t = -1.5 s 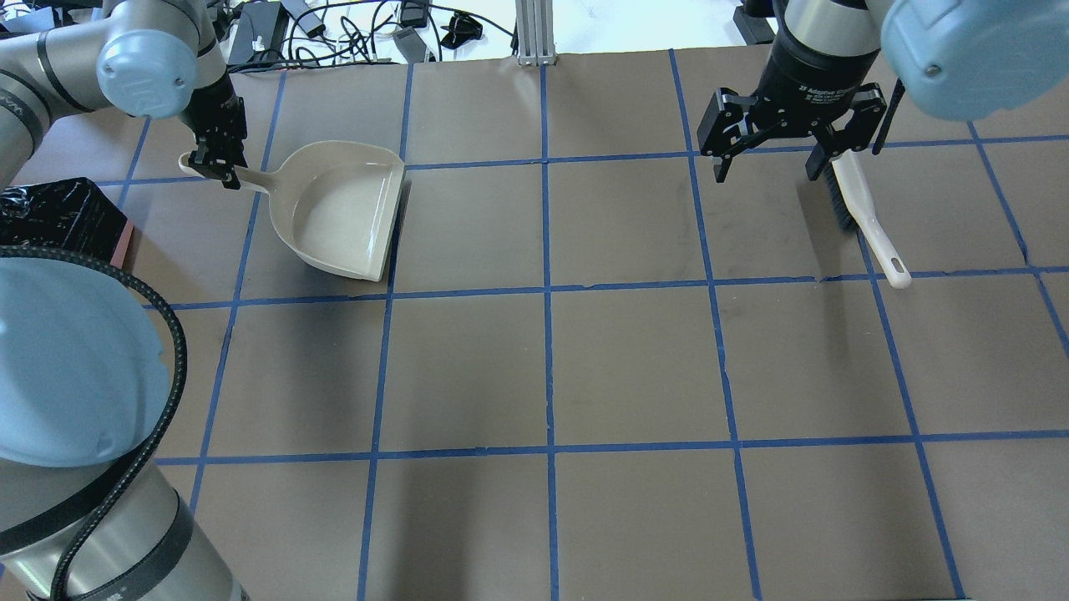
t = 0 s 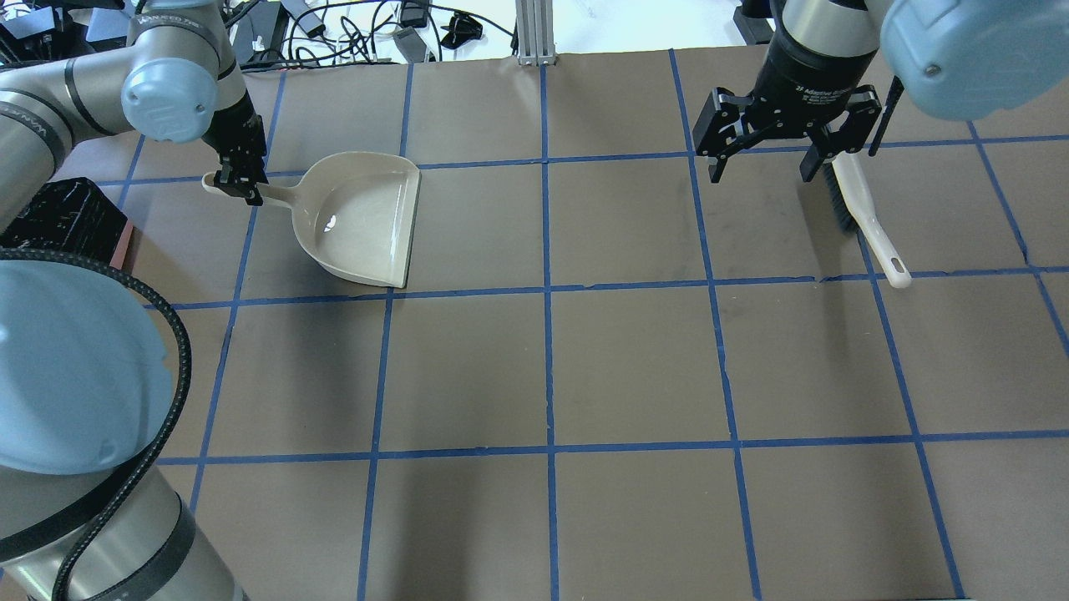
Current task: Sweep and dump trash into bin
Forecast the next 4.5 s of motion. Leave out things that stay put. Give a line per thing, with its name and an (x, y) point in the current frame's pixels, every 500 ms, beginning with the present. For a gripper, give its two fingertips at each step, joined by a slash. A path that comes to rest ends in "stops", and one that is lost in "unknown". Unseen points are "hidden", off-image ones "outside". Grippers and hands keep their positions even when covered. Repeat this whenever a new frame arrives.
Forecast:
robot's left gripper: (257, 207)/(261, 193) (256, 211)/(262, 194) (249, 206)/(258, 178) (212, 185)/(225, 139) (199, 165)/(216, 114) (179, 130)/(215, 76) (179, 96)/(240, 48) (209, 120)/(288, 87) (251, 180)/(335, 166) (239, 258)/(328, 254)

